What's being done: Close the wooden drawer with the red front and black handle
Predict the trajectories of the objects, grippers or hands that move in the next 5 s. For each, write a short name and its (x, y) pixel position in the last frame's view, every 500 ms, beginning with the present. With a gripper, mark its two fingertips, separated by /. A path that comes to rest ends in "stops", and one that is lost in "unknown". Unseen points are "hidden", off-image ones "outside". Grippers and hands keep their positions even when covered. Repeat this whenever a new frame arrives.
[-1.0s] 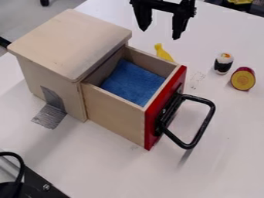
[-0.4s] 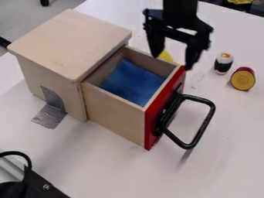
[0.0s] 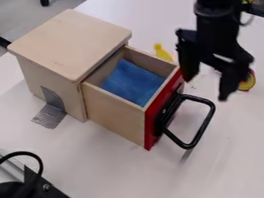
wooden drawer with red front and black handle: (134, 95) (134, 95) (134, 95) (128, 92) (117, 86) (105, 80) (88, 72) (80, 68) (79, 68) stops
black robot gripper: (187, 81)/(222, 100) (187, 100)/(218, 121) (187, 119)/(213, 141) (182, 125)/(203, 143) (174, 121)/(188, 131) (164, 116)/(172, 120) (145, 108)/(153, 111) (136, 104)/(144, 107) (130, 101)/(144, 106) (122, 97)/(144, 105) (122, 87)/(149, 97)

